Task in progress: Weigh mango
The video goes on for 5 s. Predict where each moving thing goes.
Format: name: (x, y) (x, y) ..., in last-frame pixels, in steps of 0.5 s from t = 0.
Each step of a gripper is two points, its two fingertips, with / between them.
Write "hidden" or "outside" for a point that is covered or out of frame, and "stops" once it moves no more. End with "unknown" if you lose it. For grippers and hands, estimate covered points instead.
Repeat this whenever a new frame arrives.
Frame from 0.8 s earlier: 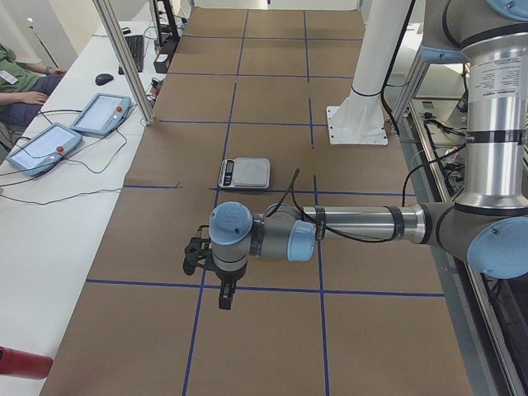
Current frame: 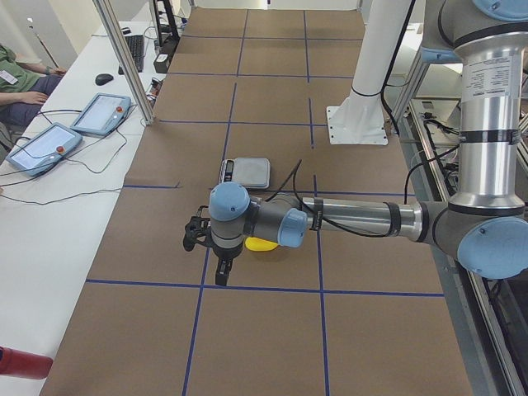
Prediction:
yellow mango: (262, 242) (262, 242) (262, 242) (262, 242) (262, 233) (260, 223) (251, 199) (242, 174) (240, 168) (242, 171) (243, 172)
black robot gripper: (221, 285)/(224, 271) (235, 274)/(237, 261) (248, 264)/(250, 251) (262, 254)/(262, 241) (262, 245)/(263, 232) (262, 234)/(262, 221) (253, 208)/(253, 197) (243, 182)/(243, 172) (236, 174)/(236, 164) (230, 174)/(231, 164) (224, 185)/(226, 175)

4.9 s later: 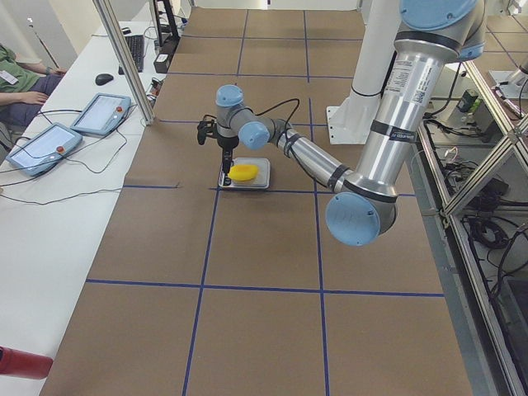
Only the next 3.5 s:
black robot gripper: (226, 173)/(227, 164) (219, 222)/(221, 211) (214, 268)/(217, 254) (227, 287)/(229, 273) (234, 298)/(235, 283) stops

